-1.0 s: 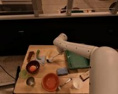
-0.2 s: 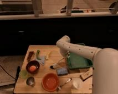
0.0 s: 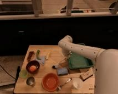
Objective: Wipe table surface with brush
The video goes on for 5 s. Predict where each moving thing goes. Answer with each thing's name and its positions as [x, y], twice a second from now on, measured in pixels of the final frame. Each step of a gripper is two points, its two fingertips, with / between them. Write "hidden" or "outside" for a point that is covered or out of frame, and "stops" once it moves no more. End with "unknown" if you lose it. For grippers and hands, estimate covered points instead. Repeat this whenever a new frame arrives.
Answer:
white dish brush with black bristles: [60, 63] [62, 60] [60, 55] [59, 55] [57, 55] stops
robot's right gripper: [67, 59]/[66, 59] [69, 57]/[69, 56] [67, 53]/[66, 52] [64, 52]/[63, 52] stops

